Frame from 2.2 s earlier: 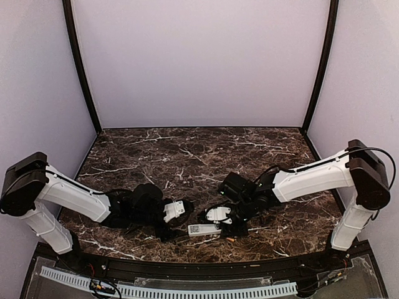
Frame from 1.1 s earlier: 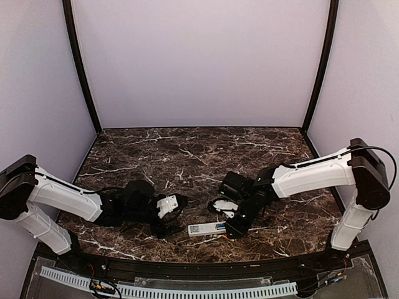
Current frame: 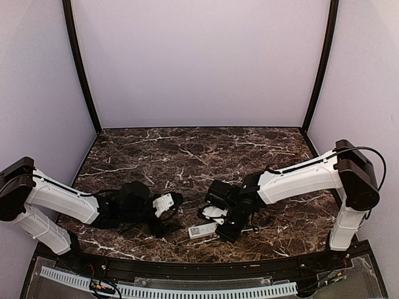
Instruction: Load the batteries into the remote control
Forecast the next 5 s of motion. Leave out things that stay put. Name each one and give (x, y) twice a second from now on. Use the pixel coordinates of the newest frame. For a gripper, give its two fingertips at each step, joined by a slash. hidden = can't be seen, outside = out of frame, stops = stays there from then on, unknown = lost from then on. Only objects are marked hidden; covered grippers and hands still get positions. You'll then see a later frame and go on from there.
orange battery: hidden (229, 235) (231, 214) (233, 204) (233, 206) (224, 214) (219, 226) (221, 231) stops
robot's left gripper: (173, 206)/(181, 227) (180, 211)/(184, 232) (193, 218)/(194, 239) (196, 223)/(196, 235) (197, 211)/(197, 225) (192, 203)/(194, 221) (185, 203)/(189, 221) (185, 203)/(189, 221) (185, 203)/(189, 221) (185, 204)/(189, 222) (195, 200)/(194, 219)
robot's right gripper: (223, 240)/(224, 238) (222, 233)/(223, 232) (228, 204)/(229, 203) (230, 196)/(231, 196) (229, 201)/(230, 201) (218, 213)/(219, 212) (215, 222)/(215, 221) (216, 228)/(217, 227) (218, 229)/(219, 228) (217, 230)/(219, 227) (214, 221)/(217, 216)

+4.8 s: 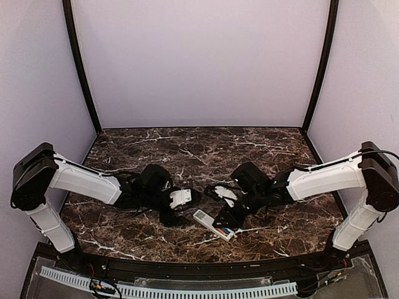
robot's left gripper: (188, 202)/(190, 222) (198, 206)/(196, 225) (200, 207)/(198, 224) (197, 213)/(196, 226) (196, 220)/(196, 232) (194, 223)/(196, 237) (193, 220)/(197, 235) (195, 221)/(197, 236) (196, 222)/(197, 236) (196, 223)/(198, 234) (197, 225)/(198, 234)
robot's right gripper: (214, 226)/(216, 221) (221, 209)/(225, 206) (224, 206)/(228, 203) (226, 207)/(230, 206) (227, 208)/(232, 207) (228, 218)/(230, 218) (216, 222)/(216, 222) (214, 224)/(214, 224) (215, 225)/(215, 225) stops

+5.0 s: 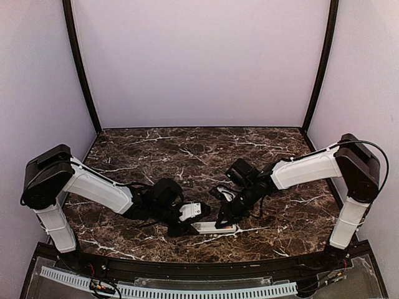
robot's right gripper: (218, 226)/(218, 226) (220, 227)/(220, 227) (226, 228)/(226, 228) (216, 221)/(217, 221) (215, 224)/(215, 224) (216, 224)/(216, 224) (215, 220)/(215, 220) (212, 224)/(212, 224) (214, 226)/(214, 226) (217, 226)/(217, 226) (219, 228)/(219, 228)

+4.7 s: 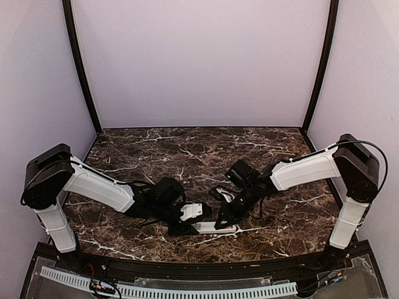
robot's left gripper: (197, 224)/(197, 233) (197, 224)/(197, 233) (197, 224)/(197, 233) (197, 224)/(197, 233) (197, 224)/(197, 233) (196, 221)/(197, 234) (194, 194)/(198, 211) (180, 159)/(192, 172) (177, 161)/(189, 173) (176, 162)/(187, 175) (174, 165)/(185, 178)
robot's right gripper: (217, 227)/(217, 227) (220, 228)/(221, 228) (224, 225)/(224, 225) (225, 222)/(225, 222) (227, 226)/(227, 226) (225, 183)/(228, 182) (240, 167)/(251, 156) (244, 194)/(238, 176) (249, 200)/(242, 184) (249, 199)/(245, 190) (247, 207)/(244, 201)

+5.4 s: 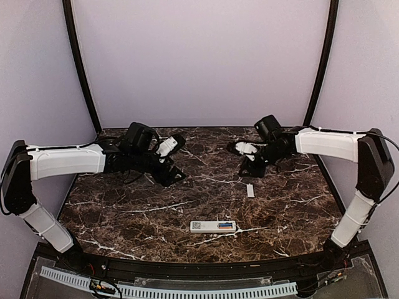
white battery cover: (250, 191) (250, 191) (250, 191) (250, 191) (250, 191) (250, 191) (250, 191) (250, 191) (248, 191) (244, 193) (238, 199)
robot's left gripper: (173, 164)/(185, 177) (172, 158)/(186, 169) (162, 153)/(180, 159) (156, 148)/(175, 156) (139, 140)/(163, 148) (139, 149)/(162, 159) (135, 152)/(157, 163) stops
robot's right gripper: (240, 174)/(242, 169) (248, 140)/(264, 142) (274, 128)/(278, 136) (265, 129)/(283, 131) (285, 122)/(302, 128) (249, 186)/(258, 193) (248, 189)/(252, 194) (251, 193)/(255, 198) (253, 195)/(254, 196) (253, 195)/(253, 195) (246, 200)/(247, 200)

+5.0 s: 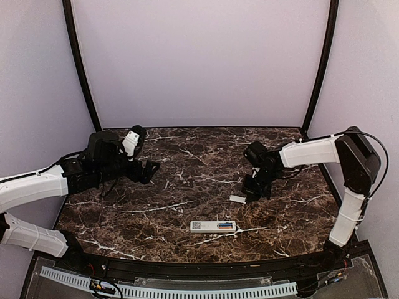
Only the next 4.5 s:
white battery cover: (238, 199) (237, 201) (236, 201) (234, 201) (231, 202) (230, 202) (230, 202) (227, 203) (217, 204) (212, 205)
robot's left gripper: (138, 153)/(159, 165) (139, 154)/(160, 166) (140, 155)/(161, 167) (143, 157)/(162, 169) (161, 163)/(176, 176) (176, 168)/(188, 182) (183, 176)/(194, 190) (189, 183)/(196, 194) (193, 194)/(196, 199) (192, 203)/(193, 206)
robot's right gripper: (246, 200)/(247, 200) (245, 201)/(247, 201) (245, 201)/(246, 201) (242, 201)/(243, 201) (240, 202)/(240, 202) (238, 202)/(239, 202) (237, 199)/(242, 200) (235, 202)/(239, 202) (224, 201)/(226, 201) (217, 199)/(219, 199)

